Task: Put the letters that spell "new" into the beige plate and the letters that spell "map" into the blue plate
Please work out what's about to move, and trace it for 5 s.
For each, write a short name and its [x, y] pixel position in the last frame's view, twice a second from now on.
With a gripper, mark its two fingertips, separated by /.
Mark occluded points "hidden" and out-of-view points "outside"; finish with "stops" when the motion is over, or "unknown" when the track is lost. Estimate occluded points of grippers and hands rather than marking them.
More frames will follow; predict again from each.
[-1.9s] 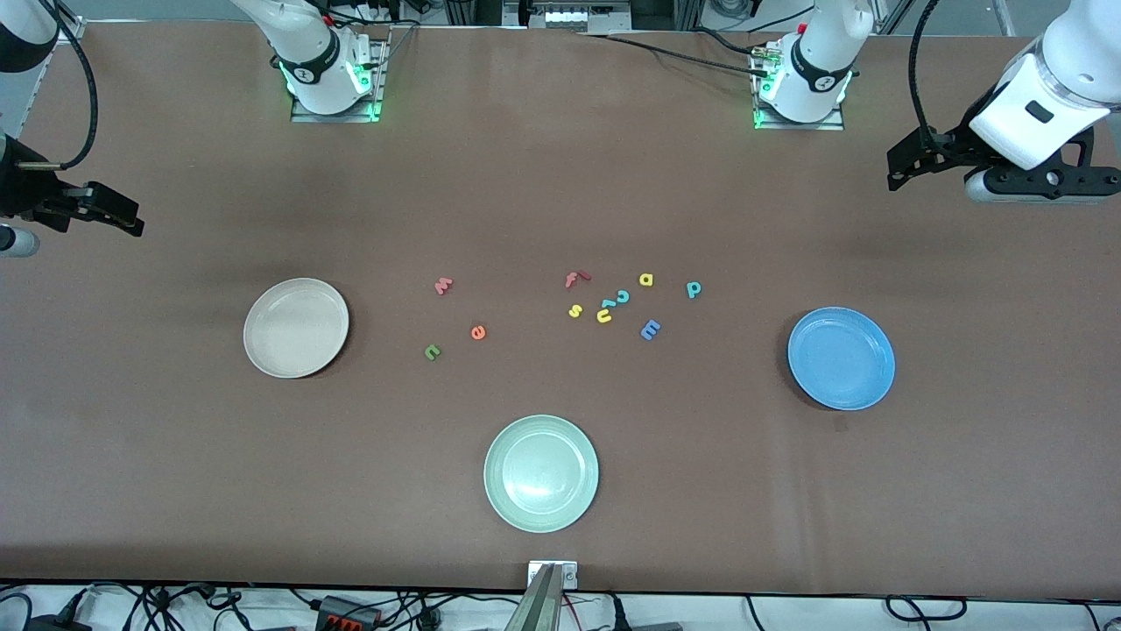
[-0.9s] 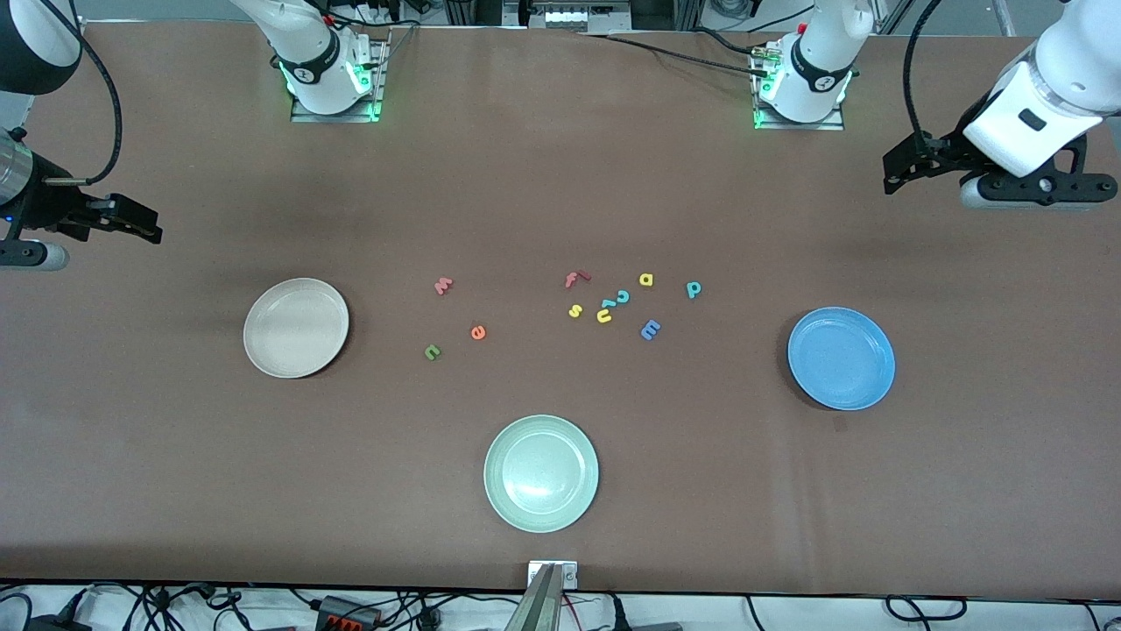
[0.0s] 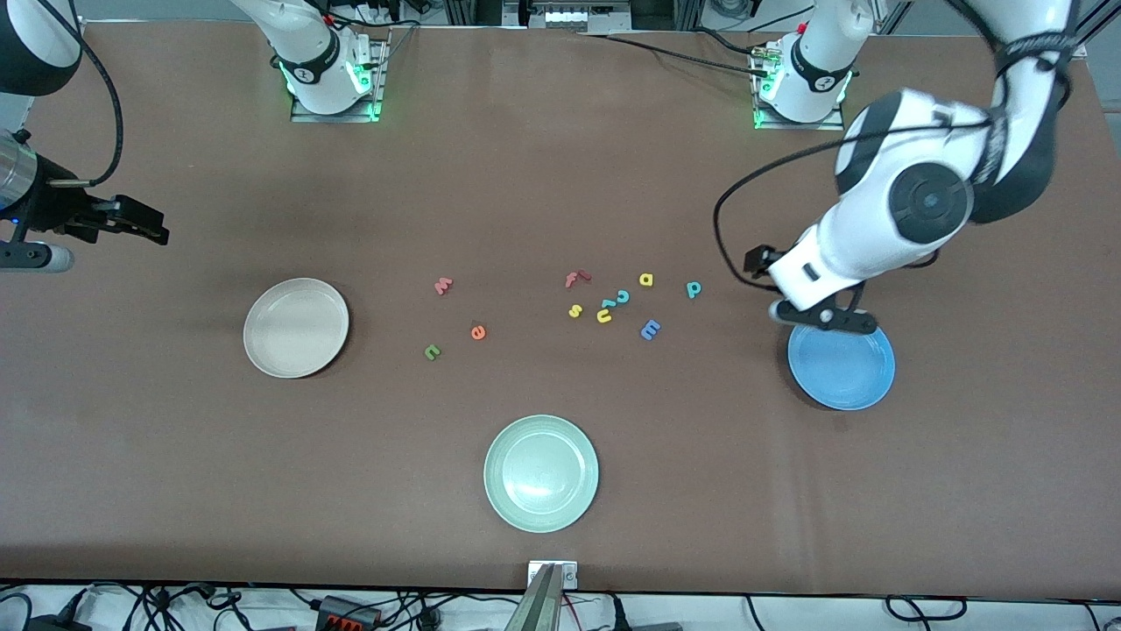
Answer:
blue letter m: [650, 330] [650, 330] hidden hidden hidden hidden hidden hidden hidden [823, 340] [823, 340]
robot's left gripper: [755, 274]/[812, 284] [674, 308]/[723, 323] [636, 313]/[679, 333] [637, 322]/[665, 337] [637, 322]/[655, 332] [670, 335]/[682, 340] [822, 332]/[837, 336] [816, 333]/[839, 338] [784, 318]/[833, 332] [698, 302]/[746, 305] [679, 296]/[724, 296]
robot's right gripper: [101, 238]/[165, 239] [170, 262]/[231, 257] [291, 315]/[343, 303] [370, 324]/[418, 319] [397, 329]/[443, 329] [413, 346]/[453, 345] [409, 356]/[447, 348] [414, 358]/[444, 347] [423, 357]/[435, 353] [373, 356]/[386, 353] [303, 311]/[315, 311]

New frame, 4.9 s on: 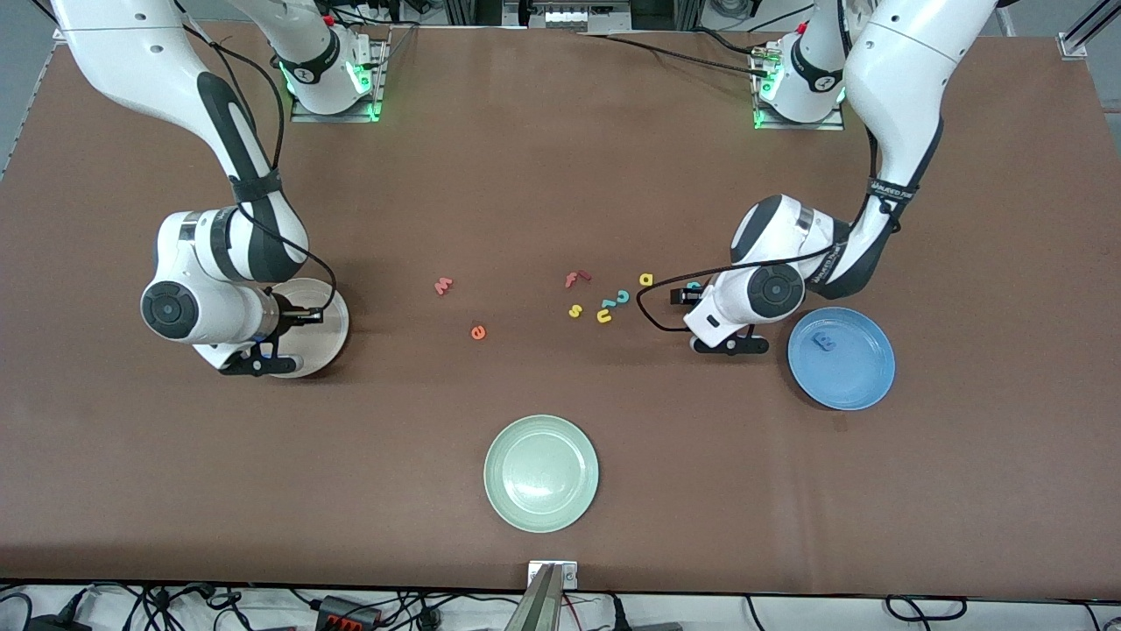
teal letter p: [694, 289] hidden hidden hidden hidden hidden hidden [830, 326] [830, 326] [830, 326] hidden
robot's left gripper: [681, 298]/[727, 298] [675, 295]/[719, 294] [677, 291]/[711, 289] [687, 291]/[699, 290] [738, 305]/[751, 305] [836, 325]/[850, 328] [814, 323]/[852, 332] [723, 300]/[770, 312] [635, 270]/[678, 283] [631, 276]/[666, 285] [640, 281]/[658, 285]
robot's right gripper: [303, 319]/[315, 319] [300, 305]/[322, 305] [376, 300]/[422, 300] [414, 280]/[453, 299] [421, 277]/[451, 299] [428, 278]/[450, 295] [432, 279]/[450, 293] [438, 282]/[449, 291] [417, 285]/[428, 291] [305, 298]/[316, 302] [294, 308]/[305, 312]

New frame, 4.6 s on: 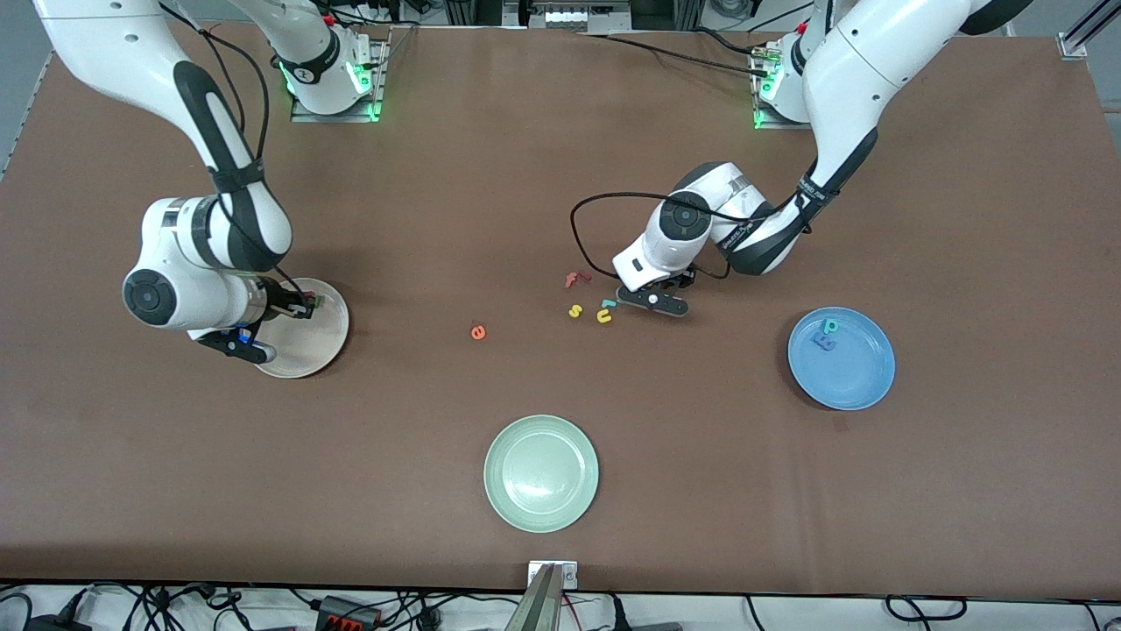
robot's left gripper: [633, 277]/[663, 284] [642, 281]/[657, 285] [678, 298]/[692, 301] [782, 329]/[798, 335] [824, 358]/[841, 365] [816, 355]/[863, 376] [856, 319]/[918, 341] [919, 268]/[990, 286] [926, 245]/[997, 254] [917, 241]/[985, 247] [918, 244]/[986, 249]
robot's right gripper: [300, 298]/[312, 302] [292, 310]/[304, 314] [281, 319]/[298, 322] [302, 341]/[348, 342] [407, 331]/[448, 321] [442, 336]/[475, 323] [463, 333]/[494, 319] [462, 334]/[488, 322] [468, 334]/[481, 328] [449, 343]/[461, 338] [342, 337]/[356, 335]

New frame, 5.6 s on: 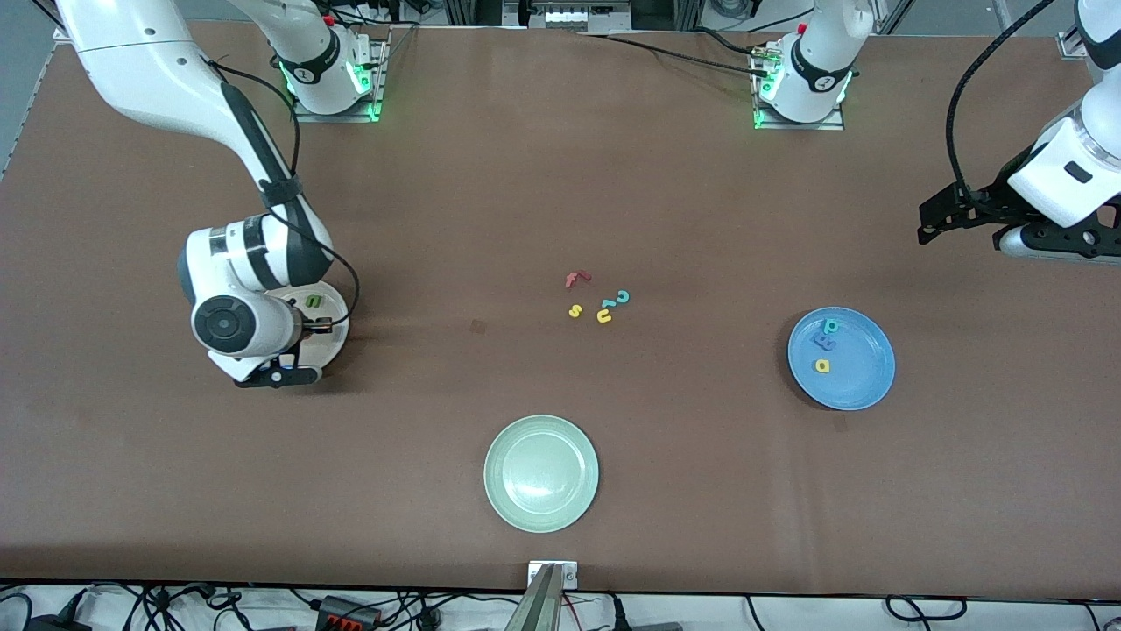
robot's right gripper: [297, 328]/[312, 328] [289, 332]/[303, 331] [298, 332]/[312, 331] [290, 331]/[319, 330] [239, 315]/[291, 321] [147, 305]/[207, 316] [25, 267]/[91, 278] [26, 230]/[95, 237] [44, 206]/[111, 212] stops

